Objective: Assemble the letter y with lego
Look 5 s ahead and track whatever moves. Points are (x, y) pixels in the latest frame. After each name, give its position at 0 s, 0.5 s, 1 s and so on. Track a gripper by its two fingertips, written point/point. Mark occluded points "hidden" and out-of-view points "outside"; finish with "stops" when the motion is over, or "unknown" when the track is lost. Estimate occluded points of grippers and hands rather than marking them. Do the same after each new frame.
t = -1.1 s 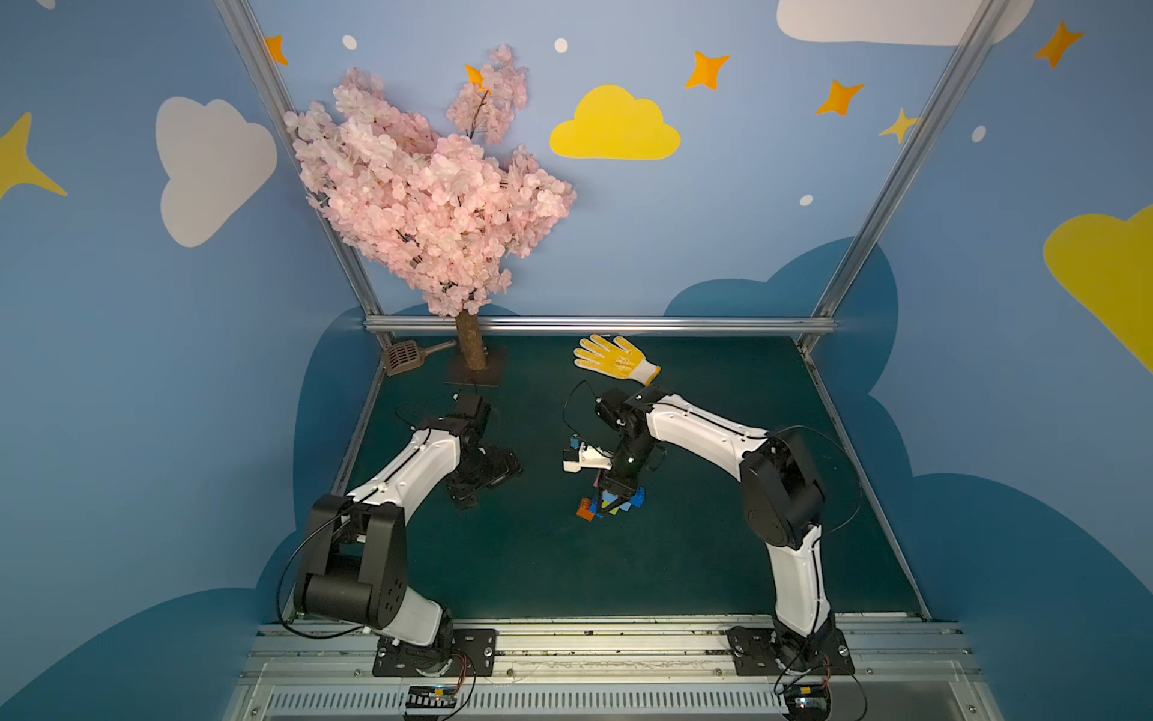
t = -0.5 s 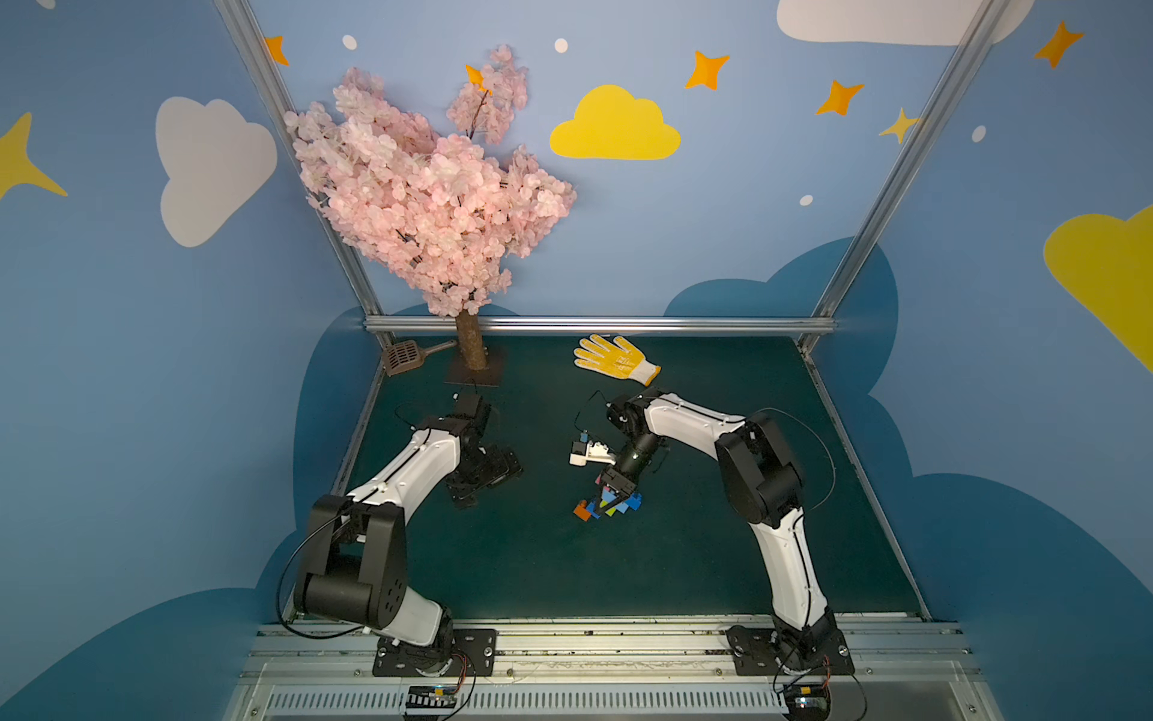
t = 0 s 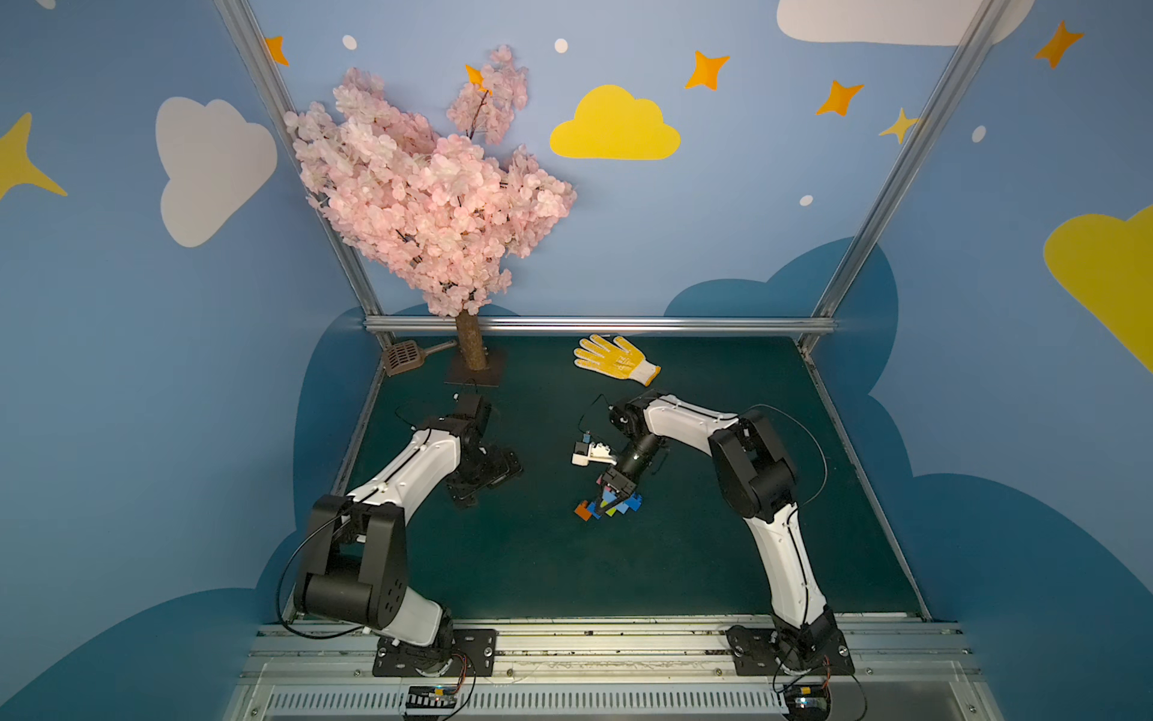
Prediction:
left gripper: (512, 479)/(524, 469) (510, 479)/(522, 469) (510, 479)/(522, 469) (511, 479)/(523, 469) (511, 479)/(524, 469) (511, 480)/(523, 469) (509, 481)/(522, 470) (508, 481)/(521, 470) (483, 475)/(504, 460) (454, 470)/(489, 454) (419, 469)/(477, 454)
right gripper: (600, 496)/(612, 503) (603, 488)/(616, 497) (603, 491)/(616, 499) (603, 483)/(616, 490) (603, 471)/(616, 478) (607, 472)/(619, 482) (612, 477)/(622, 489) (616, 481)/(625, 496) (662, 453)/(668, 474) (705, 445)/(720, 466) (742, 466)/(788, 477)

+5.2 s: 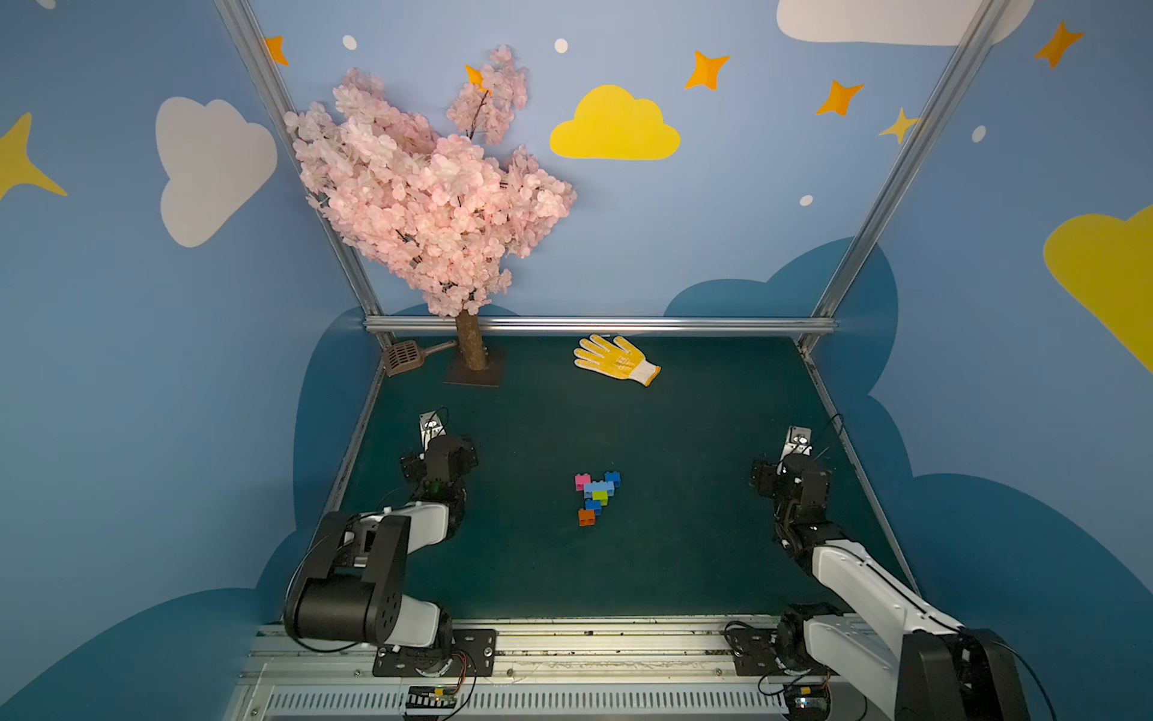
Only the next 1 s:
right gripper: (757, 474)/(814, 481) (749, 472)/(811, 478) (733, 466)/(794, 471)

